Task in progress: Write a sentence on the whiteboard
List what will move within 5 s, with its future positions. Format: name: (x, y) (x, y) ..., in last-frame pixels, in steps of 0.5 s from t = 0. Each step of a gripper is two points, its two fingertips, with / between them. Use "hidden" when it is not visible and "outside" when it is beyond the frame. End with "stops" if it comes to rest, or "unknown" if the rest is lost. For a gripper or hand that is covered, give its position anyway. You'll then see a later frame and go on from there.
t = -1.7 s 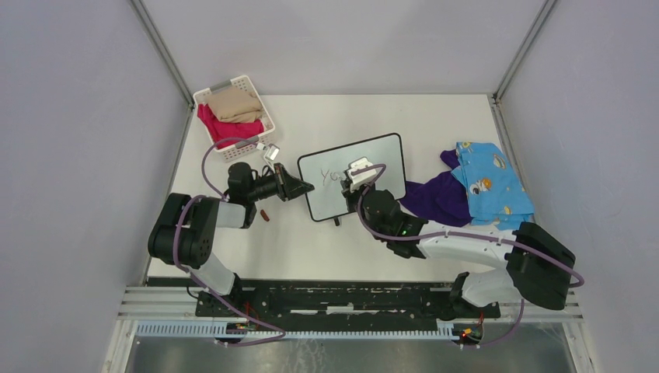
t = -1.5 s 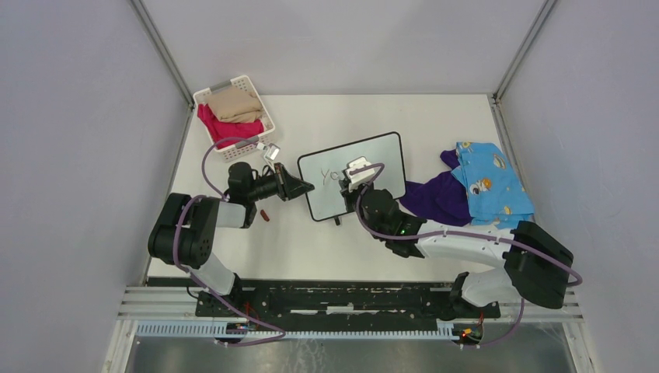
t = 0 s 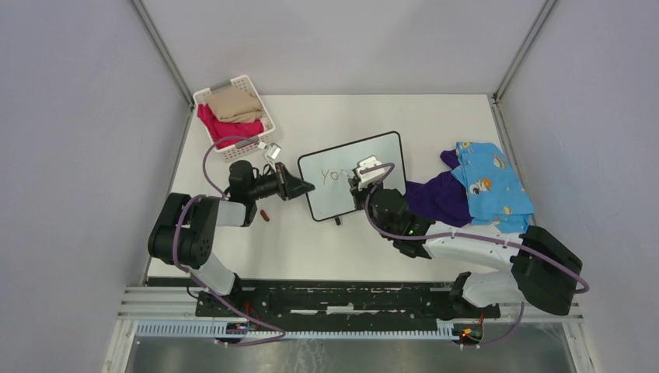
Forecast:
white marker pen: (352, 181) (356, 180) (360, 180) (361, 176) (370, 170) (372, 170) (375, 174) stops
robot's right gripper: (352, 177)/(355, 176) (358, 180)/(361, 179) (361, 175)/(363, 174) (358, 170)/(360, 169) (372, 163)/(374, 162) (372, 165)/(374, 164) (370, 167)/(372, 166) (377, 175)/(380, 174) (382, 168)/(385, 168) (377, 166)/(380, 165) (376, 170)/(379, 169)

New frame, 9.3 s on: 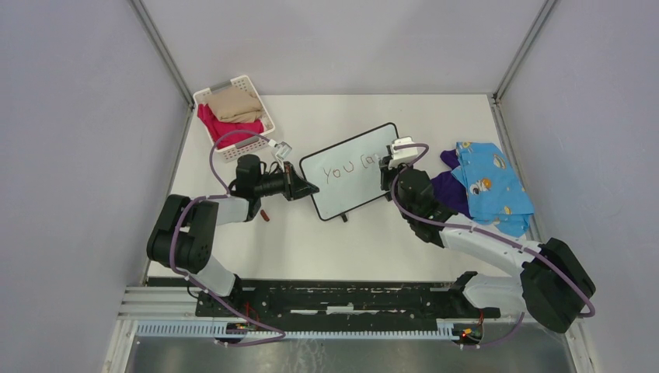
white marker pen: (384, 163) (387, 170) (384, 164) (387, 158) (390, 159) (396, 164) (402, 164) (407, 173) (413, 184) (418, 189) (422, 190)
robot's left gripper: (318, 189)/(318, 189) (318, 188)/(319, 189) (318, 188)/(319, 189) (318, 188)/(319, 189) (318, 188)/(319, 189) (318, 188)/(318, 188) (296, 182)/(309, 185) (233, 175)/(260, 165) (287, 205)/(311, 202) (323, 219)/(345, 218) (334, 219)/(347, 219)
robot's right gripper: (383, 160)/(386, 159) (386, 169)/(388, 168) (383, 162)/(386, 161) (386, 155)/(388, 155) (389, 156)/(392, 156) (394, 162)/(397, 162) (403, 161)/(406, 161) (405, 171)/(407, 170) (413, 182)/(415, 182) (421, 189)/(423, 189) (424, 190)/(426, 190)

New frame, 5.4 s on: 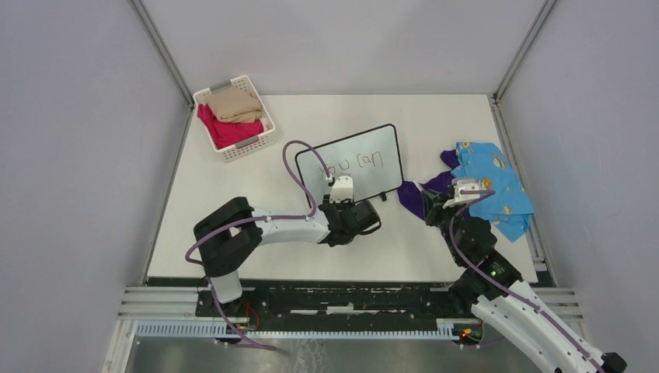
white marker pen: (425, 192) (424, 192) (422, 192) (421, 192) (419, 191) (416, 191) (414, 190) (405, 188) (394, 185) (388, 185) (379, 190)
robot's left gripper: (332, 213)/(342, 213) (334, 213)/(338, 213) (332, 215)/(336, 214) (328, 218)/(337, 218) (297, 195)/(329, 194) (235, 187)/(269, 175) (229, 158)/(258, 144) (237, 177)/(255, 164) (287, 168)/(305, 170) (295, 175)/(310, 177) (305, 182)/(313, 185)
robot's right gripper: (424, 190)/(427, 190) (423, 191)/(425, 191) (421, 192)/(424, 192) (419, 193)/(421, 192) (418, 189)/(420, 189) (415, 188)/(417, 187) (412, 187)/(414, 186) (408, 185)/(410, 184) (395, 185)/(397, 184) (388, 185)/(390, 184) (379, 188)/(381, 187)

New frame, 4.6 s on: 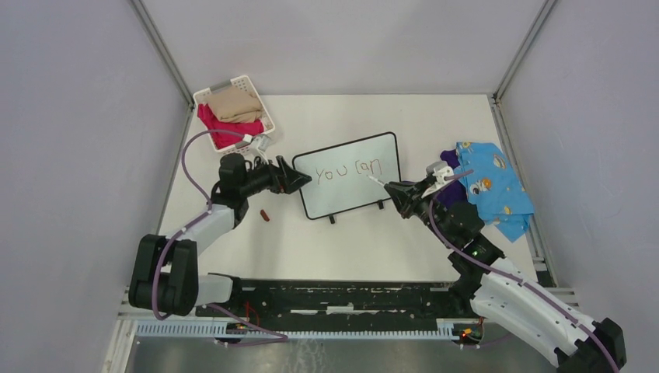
white marker pen: (386, 185) (376, 192) (366, 198) (356, 204) (353, 206) (350, 207) (347, 208) (346, 210) (345, 211) (344, 212) (339, 209)
robot's left gripper: (296, 175)/(311, 178) (308, 180)/(314, 183) (311, 185)/(313, 187) (311, 189)/(312, 190) stops
robot's right gripper: (386, 184)/(388, 183) (376, 189)/(378, 188) (362, 201)/(364, 200) (355, 203)/(357, 201) (352, 204)/(354, 202) (349, 204)/(351, 202) (342, 200)/(344, 198) (340, 198)/(343, 196) (343, 202)/(345, 200) (345, 207)/(347, 205) (337, 203)/(339, 201)

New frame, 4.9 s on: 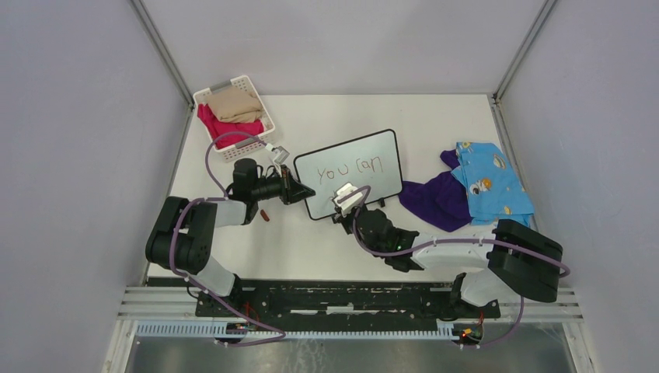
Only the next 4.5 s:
white marker pen: (339, 208) (338, 211) (342, 210) (347, 208) (348, 207) (349, 206) (352, 204) (353, 205) (351, 204) (357, 202)
robot's right gripper: (338, 202)/(340, 201) (339, 208)/(341, 207) (346, 205)/(348, 203) (350, 199)/(352, 197) (348, 202)/(350, 201) (350, 201)/(352, 199) stops

